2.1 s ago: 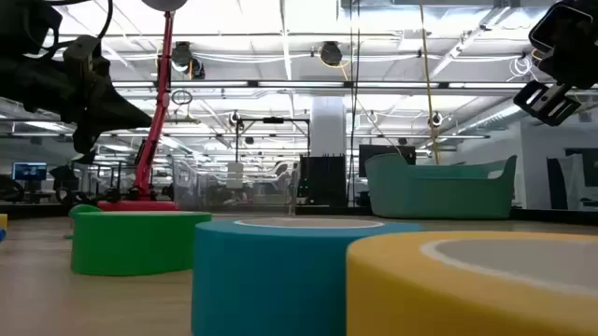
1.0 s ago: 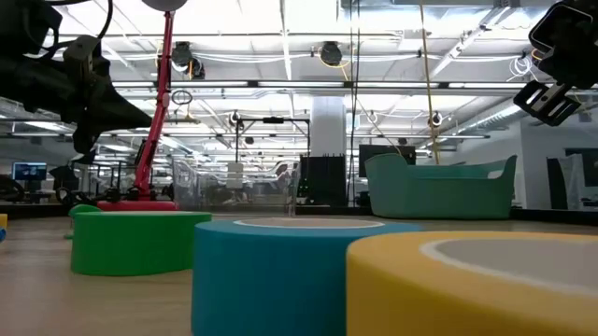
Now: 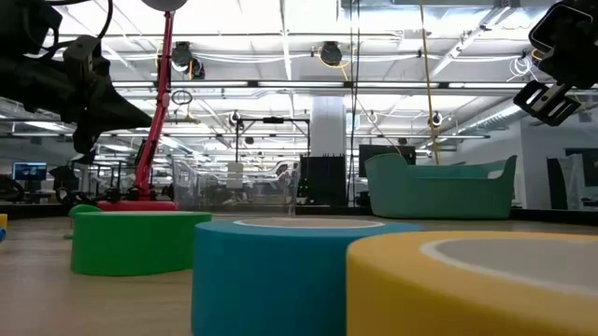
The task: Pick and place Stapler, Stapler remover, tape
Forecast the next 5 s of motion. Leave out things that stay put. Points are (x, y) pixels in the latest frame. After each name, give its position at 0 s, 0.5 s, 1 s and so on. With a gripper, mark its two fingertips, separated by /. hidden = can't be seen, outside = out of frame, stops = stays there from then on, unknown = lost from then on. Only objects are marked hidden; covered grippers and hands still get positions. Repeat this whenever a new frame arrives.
robot's left gripper: (153, 123)/(153, 121) (153, 123)/(153, 121) (153, 123)/(153, 121) (159, 108)/(159, 106) (146, 42)/(146, 40) outside (76, 14)/(74, 9) outside (4, 137)/outside (41, 164)/outside outside
robot's right gripper: outside/(578, 69) (483, 54)/(477, 73) (466, 73)/(463, 89) (465, 76)/(463, 91) (466, 80)/(464, 95) (466, 83)/(465, 97) (466, 85)/(465, 100) (463, 92)/(463, 107) (459, 103)/(460, 117) stops

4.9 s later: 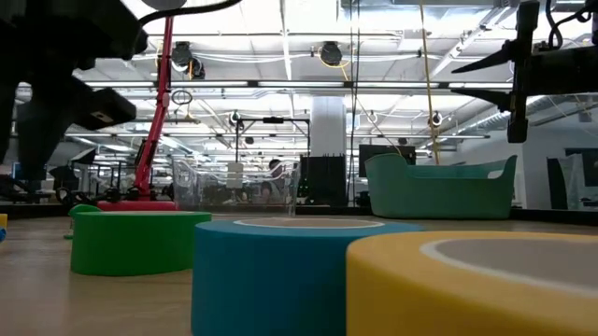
robot's left gripper: (13, 180)/outside outside outside outside (10, 206)/outside (5, 205)/outside (0, 205)/outside outside outside outside outside

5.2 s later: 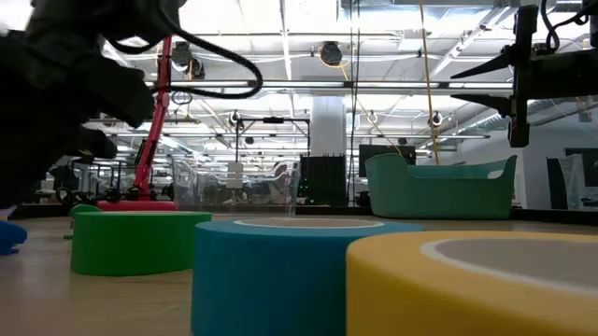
purple staple remover: (3, 210) (176, 73) (294, 28) (417, 145) (497, 215) (525, 218) (553, 221) (564, 222) (564, 222) (556, 222) (547, 221)
robot's left gripper: outside (164, 67)/(164, 67) (283, 20)/(283, 20) (326, 29)/(326, 29) (325, 38)/(325, 38) (296, 61)/(296, 61) (280, 96)/(280, 95) (278, 124)/(278, 123) (277, 109)/(277, 108) (264, 110)/(264, 110) (263, 112)/(263, 111)
robot's right gripper: (456, 107)/(457, 121) (456, 103)/(457, 118) (455, 63)/(452, 79) (416, 50)/(416, 89) (410, 52)/(411, 94) (513, 83)/(514, 148) outside/(574, 189) outside/(576, 206) outside/(573, 228) outside/(540, 252) (494, 247)/(489, 243)

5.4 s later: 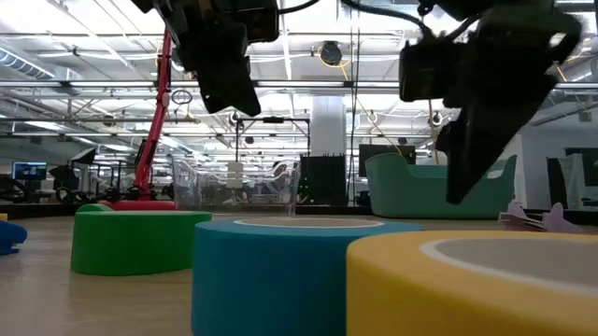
purple staple remover: (540, 221) (555, 221) (564, 221) (564, 221) (566, 221) (573, 221) (580, 221) (584, 220) (540, 193) (474, 154) hidden
robot's left gripper: (259, 112)/(259, 110) (248, 117)/(248, 114) (250, 118)/(250, 116) (244, 121)/(244, 119) (237, 121)/(236, 119) (236, 121)/(235, 119) (231, 125)/(231, 123) (231, 125)/(231, 122) (235, 127)/(235, 125) (230, 130)/(230, 127) (226, 132)/(225, 131)
robot's right gripper: (468, 207)/(456, 227) (526, 242)/(498, 238) (511, 228)/(492, 232) (538, 225)/(517, 224) (542, 235)/(523, 233) (533, 234)/(523, 233) (543, 246)/(534, 247) (569, 258)/(569, 258) (542, 254)/(542, 254) (431, 128)/(431, 128) outside

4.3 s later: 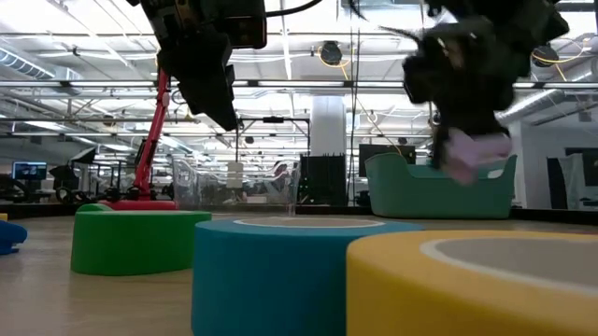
robot's left gripper: (235, 128)/(235, 125) (224, 132)/(223, 131) (227, 131)/(226, 130) (221, 133)/(220, 131) (216, 132)/(215, 130) (207, 137)/(205, 135) (211, 136)/(209, 134) (227, 130)/(226, 128) (254, 113)/(254, 111) (319, 53)/(320, 49) outside
robot's right gripper: (431, 184)/(431, 184) (572, 119)/(572, 119) outside outside outside outside outside outside (590, 95)/outside (452, 52)/(458, 65) (407, 52)/(411, 63)

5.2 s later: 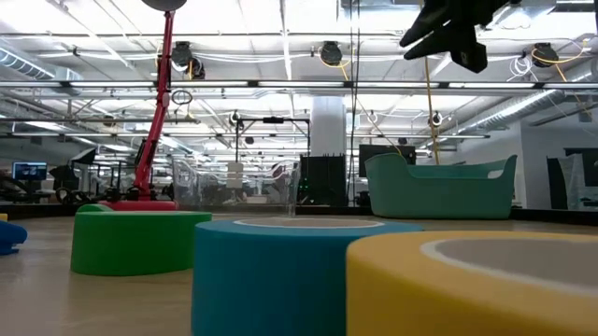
green tape roll: (141, 243) (141, 243) (141, 243) (141, 243) (141, 243) (141, 243) (141, 243) (141, 243) (141, 243) (157, 217) (184, 175)
robot's left gripper: outside outside outside outside outside (96, 188)/(99, 182) (145, 171)/(140, 148) (161, 193)/(157, 172) (166, 194)/(161, 172) (145, 251)/(138, 244) (195, 196)/(197, 192)
robot's right gripper: (403, 59)/(407, 69) (397, 68)/(402, 78) (397, 68)/(402, 78) (397, 68)/(402, 78) (398, 69)/(403, 79) (398, 69)/(403, 79) (398, 69)/(403, 79) (404, 93)/(409, 103) (400, 89)/(405, 100) stops

